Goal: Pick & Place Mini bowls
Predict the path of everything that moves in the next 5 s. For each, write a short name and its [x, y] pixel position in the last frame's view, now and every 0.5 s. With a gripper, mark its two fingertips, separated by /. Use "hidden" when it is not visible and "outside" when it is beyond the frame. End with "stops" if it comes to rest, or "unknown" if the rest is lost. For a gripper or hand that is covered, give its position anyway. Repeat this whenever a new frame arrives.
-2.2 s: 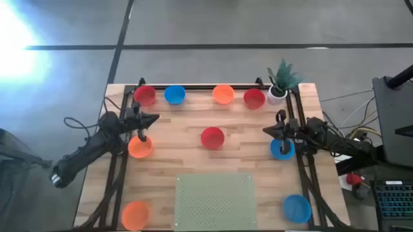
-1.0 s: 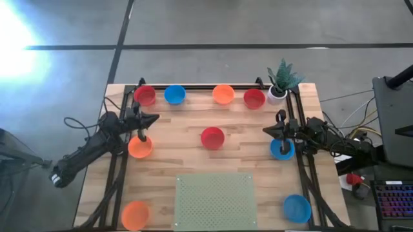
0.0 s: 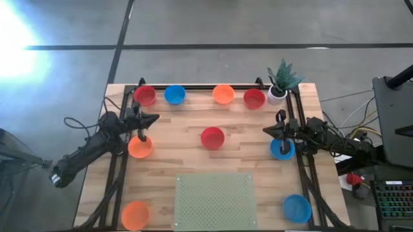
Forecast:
robot's left gripper: [161, 118]/[161, 118] [161, 118]/[161, 118] [161, 118]/[161, 118] [160, 117]/[160, 117] [153, 109]/[153, 109] [153, 101]/[153, 101] [151, 94]/[151, 94] [153, 94]/[153, 94] [150, 107]/[150, 107] [147, 118]/[148, 118] [144, 124]/[147, 125]
robot's right gripper: [263, 130]/[263, 130] [263, 130]/[263, 130] [263, 130]/[263, 130] [266, 127]/[266, 127] [272, 119]/[272, 119] [281, 112]/[281, 112] [285, 99]/[285, 99] [275, 95]/[275, 95] stops

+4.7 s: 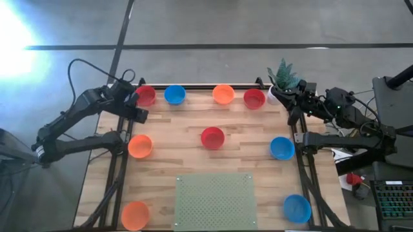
orange mini bowl: [140, 146] [140, 146] [140, 146] [140, 146] [140, 146] [140, 146] [140, 146] [142, 144] [147, 138] [152, 131] [164, 131]
robot's left gripper: [146, 119]/[149, 119] [144, 130]/[148, 130] [148, 133]/[151, 133] [148, 137]/[151, 138] [149, 142]/[153, 142] [150, 144]/[154, 144] [152, 146]/[153, 146] [153, 147]/[153, 147] [159, 141]/[159, 141] [161, 134]/[161, 134] [167, 137]/[167, 137]

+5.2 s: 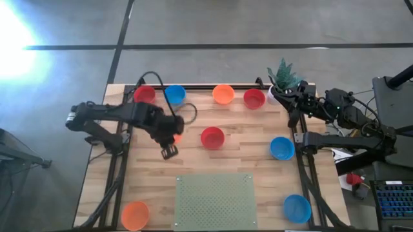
orange mini bowl: [170, 133] [174, 155] [176, 164] [180, 176] [184, 188] [188, 198] [190, 200] stops
robot's left gripper: [173, 144]/[173, 144] [176, 170]/[176, 170] [174, 179]/[174, 179] [182, 195]/[182, 195] [181, 208]/[181, 208] [184, 214]/[184, 214] [185, 216]/[184, 217] [185, 216]/[185, 216] [182, 215]/[182, 215] [183, 216]/[182, 218] [184, 216]/[184, 219]
robot's right gripper: [273, 96]/[273, 96] [273, 96]/[273, 96] [272, 99]/[272, 99] [271, 102]/[271, 102] stops

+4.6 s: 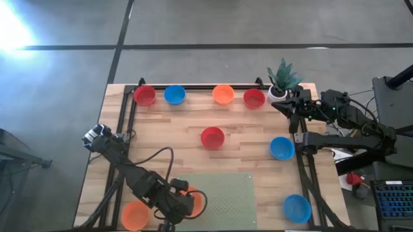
robot's left gripper: [184, 216]/[183, 219] [184, 216]/[184, 219] [192, 198]/[192, 198] [191, 159]/[191, 159] [176, 132]/[176, 132] [166, 123]/[166, 123] stops
robot's right gripper: [271, 104]/[271, 104] [271, 104]/[271, 104] [271, 104]/[271, 104] [270, 105]/[270, 105] [270, 105]/[270, 105] [269, 104]/[269, 104] [247, 112]/[247, 112] [239, 115]/[239, 115] [229, 120]/[232, 118] [223, 126]/[227, 124] [220, 127]/[224, 125]

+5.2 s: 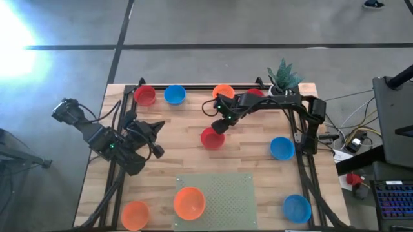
red mini bowl: [212, 138] [212, 138] [212, 138] [216, 138] [219, 142] [223, 147] [226, 164] [222, 186] [220, 197] stops
robot's right gripper: [220, 128]/[224, 125] [220, 131]/[224, 128] [219, 133]/[222, 130] [221, 133]/[221, 132] [220, 126]/[220, 126] [225, 138]/[225, 138] [229, 154]/[229, 154] [226, 175]/[226, 175] [226, 187]/[226, 187] stops

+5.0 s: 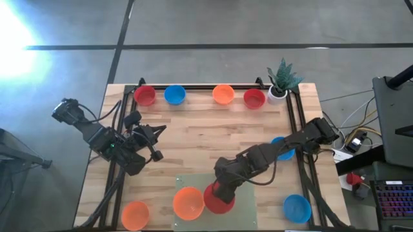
robot's left gripper: [166, 126]/[166, 126] [166, 126]/[166, 126] [166, 126]/[166, 126] [168, 138]/[168, 138] [167, 143]/[167, 143] [167, 143]/[167, 143] [167, 143]/[167, 143] [167, 144]/[167, 144] [170, 145]/[170, 145] [173, 147]/[173, 147] [174, 146]/[174, 146]
robot's right gripper: [225, 187]/[225, 187] [225, 188]/[225, 188] [223, 189]/[223, 189] [223, 189]/[223, 189] [223, 189]/[223, 189] [222, 192]/[224, 188] [230, 179]/[232, 175] [255, 158]/[258, 156] [266, 149]/[268, 148] [270, 150]/[272, 149] [270, 153]/[273, 153]

